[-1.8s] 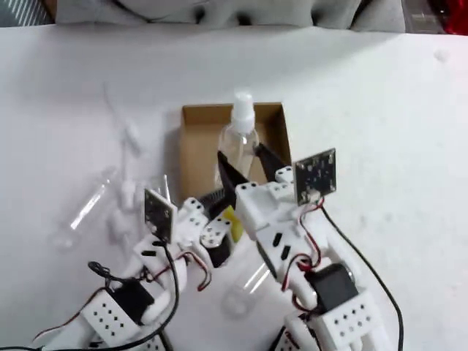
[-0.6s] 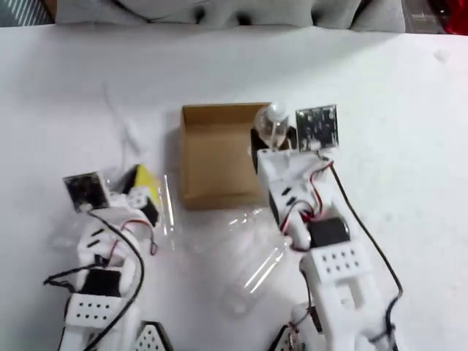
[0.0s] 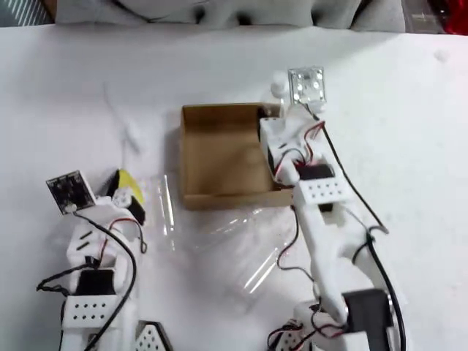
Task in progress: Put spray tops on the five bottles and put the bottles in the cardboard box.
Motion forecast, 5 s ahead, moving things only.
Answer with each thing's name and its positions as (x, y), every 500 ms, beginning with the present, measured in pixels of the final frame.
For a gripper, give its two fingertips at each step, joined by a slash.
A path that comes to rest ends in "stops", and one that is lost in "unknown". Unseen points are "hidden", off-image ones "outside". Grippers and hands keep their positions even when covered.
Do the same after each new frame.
right gripper: (260, 108)/(292, 106) (259, 108)/(290, 107) (258, 112)/(289, 110) (258, 112)/(289, 110) (258, 112)/(289, 110) (258, 112)/(290, 110) (257, 113)/(294, 111) (257, 120)/(295, 118) (257, 127)/(296, 124) (262, 142)/(301, 137) (267, 175)/(300, 170)

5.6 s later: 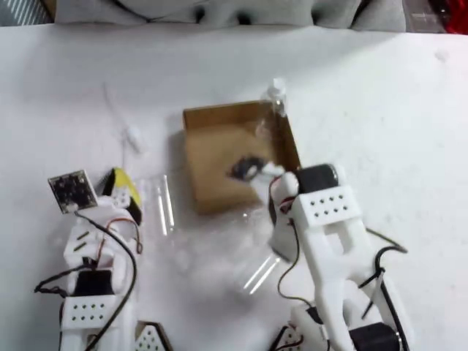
clear plastic bottle: (254, 275) (253, 275) (248, 273) (244, 271) (244, 271) (247, 271) (256, 270) (268, 269) (297, 257) (340, 242) (374, 252)
clear plastic bottle: (221, 231) (214, 240) (208, 239) (207, 238) stops
right gripper: (273, 222)/(296, 214) (279, 247)/(293, 228) (274, 245)/(295, 229) (260, 240)/(289, 228) (245, 248)/(277, 237) (244, 249)/(278, 239) (240, 250)/(273, 242) (245, 247)/(275, 238) (277, 229)/(307, 222) (326, 209)/(359, 209) (358, 219)/(391, 219)

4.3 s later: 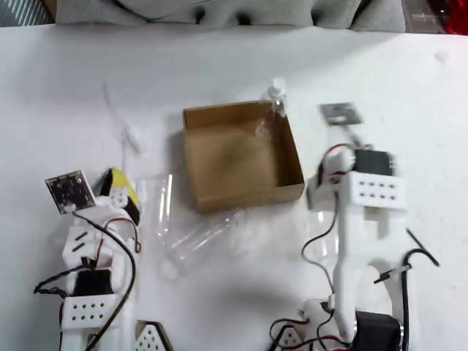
clear plastic bottle: (327, 238) (361, 248) (388, 256) (393, 253) (400, 241) (403, 231) (402, 226) (402, 225) (402, 224) (400, 224) (398, 230)
right gripper: (313, 205)/(347, 205) (345, 215)/(378, 215) (372, 223)/(404, 223) (374, 219)/(406, 221) (379, 209)/(411, 213) (381, 204)/(412, 209) (379, 206)/(409, 210) (378, 207)/(409, 208) (378, 207)/(408, 206) (375, 208)/(406, 204) (375, 209)/(406, 203)

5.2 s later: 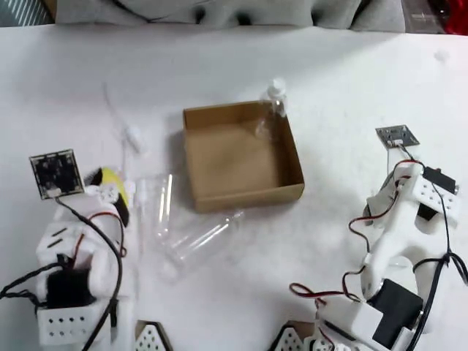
clear plastic bottle: (398, 234) (398, 234) (398, 234) (398, 234) (398, 234) hidden hidden (266, 145) (232, 169) (207, 194) (205, 200)
white spray top: (141, 206) (141, 206) (141, 206) (141, 206) (138, 204) (121, 188) (86, 157) (51, 126) hidden (48, 53) (69, 79)
left gripper: (100, 168)/(105, 168) (111, 175)/(124, 175) (123, 182)/(144, 182) (131, 187)/(154, 187) (133, 186)/(151, 187) (113, 170)/(129, 168) (68, 139)/(85, 131) (22, 108)/(41, 94) outside (6, 45)/(22, 18) (22, 68)/(42, 43)
right gripper: (375, 210)/(407, 203) (375, 210)/(407, 203) (375, 210)/(407, 203) (375, 210)/(407, 203) (375, 209)/(407, 203) (356, 199)/(390, 190) (308, 175)/(346, 161) (260, 152)/(302, 132) (208, 169)/(247, 143) (183, 195)/(216, 166) (181, 200)/(212, 171)

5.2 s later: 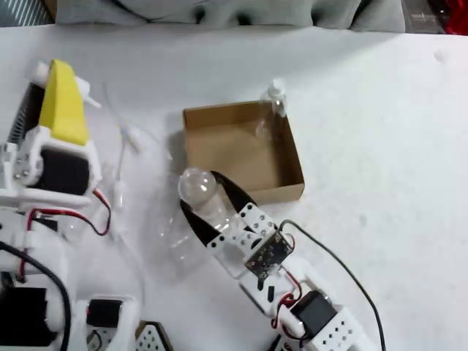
clear plastic bottle: (205, 200) (205, 200) (205, 201) (205, 201) (205, 201) (205, 201) (205, 201) (205, 201) (221, 185) (236, 158) (231, 154)
white spray top: (84, 97) (116, 107) (118, 119) (133, 133) (170, 153) (183, 170) (189, 178) (192, 181) (216, 161) (239, 132) (238, 131)
left gripper: (32, 83)/(55, 60) (67, 85)/(90, 66) (66, 98)/(89, 79) (82, 110)/(107, 93) (132, 123)/(158, 114) (150, 143)/(176, 137) (159, 153)/(192, 153) (153, 159)/(196, 166) (134, 157)/(176, 157) (164, 168)/(178, 167) (182, 177)/(189, 177)
right gripper: (181, 200)/(212, 171) (181, 201)/(212, 173) (181, 201)/(212, 173) (181, 202)/(212, 173) (181, 202)/(212, 174) (181, 203)/(211, 174) (181, 203)/(211, 174) (181, 203)/(211, 173) (201, 185)/(235, 162) (216, 153)/(256, 135) (212, 150)/(255, 133)

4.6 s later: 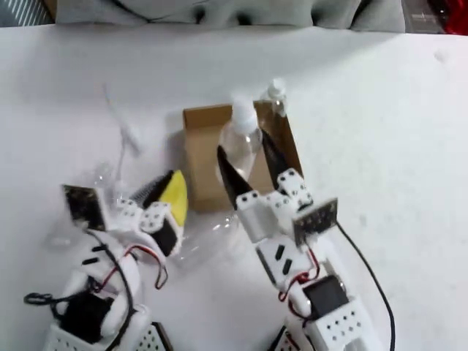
clear plastic bottle: (238, 152) (229, 155) (219, 157) (210, 160) (257, 141) (276, 134) (277, 135) (275, 136) (277, 137) stops
white spray top: (243, 126) (237, 132) (232, 138) (226, 144) (274, 125) (287, 117) (283, 114) (278, 114) (280, 116) (283, 116) (285, 116)
left gripper: (172, 171)/(179, 170) (184, 178)/(191, 179) (197, 185)/(203, 187) (209, 192)/(214, 195) (155, 182)/(159, 183) (128, 188)/(131, 188) (124, 189)/(127, 189) stops
right gripper: (219, 146)/(260, 129) (211, 151)/(253, 134) (203, 156)/(246, 139) (195, 161)/(239, 144) (241, 136)/(286, 129) (261, 128)/(300, 125) (261, 131)/(297, 126) (259, 134)/(294, 127) (261, 133)/(295, 128) stops

